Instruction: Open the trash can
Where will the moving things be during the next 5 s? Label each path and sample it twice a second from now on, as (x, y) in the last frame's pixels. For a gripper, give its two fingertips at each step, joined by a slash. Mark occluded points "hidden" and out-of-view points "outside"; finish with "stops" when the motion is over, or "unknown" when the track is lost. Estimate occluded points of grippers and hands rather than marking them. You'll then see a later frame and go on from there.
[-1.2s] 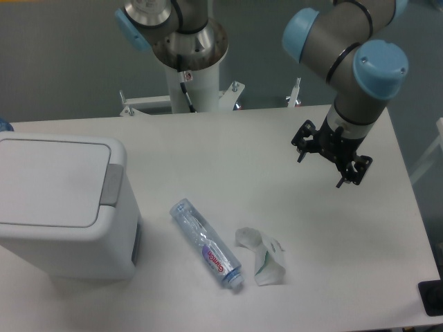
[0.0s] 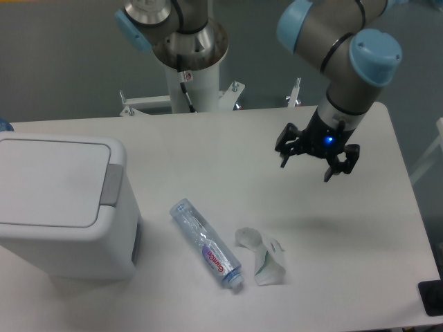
white trash can lid: (50, 182) (50, 182) (50, 182) (50, 182) (50, 182) (50, 182) (50, 182) (50, 182) (50, 182) (50, 182) (16, 152)
gripper: (325, 177)/(285, 165) (300, 186)/(257, 177) (250, 181)/(205, 169) (219, 184)/(172, 171) (192, 194)/(143, 181) (173, 205)/(121, 193) (170, 204)/(119, 192) (167, 195)/(117, 184) (167, 196)/(117, 185) (167, 198)/(117, 187) (168, 201)/(118, 190)

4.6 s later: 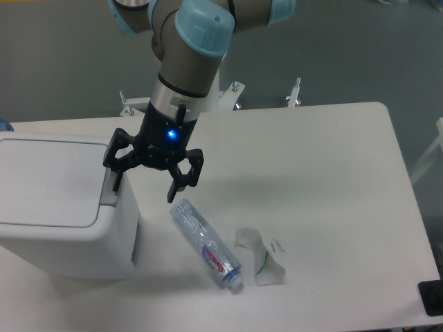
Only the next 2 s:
white trash can lid: (50, 182) (7, 144) (3, 151) stops
gripper: (167, 198)/(117, 187) (168, 201)/(118, 190) (169, 201)/(117, 189) (246, 205)/(193, 198) (345, 198)/(297, 194)

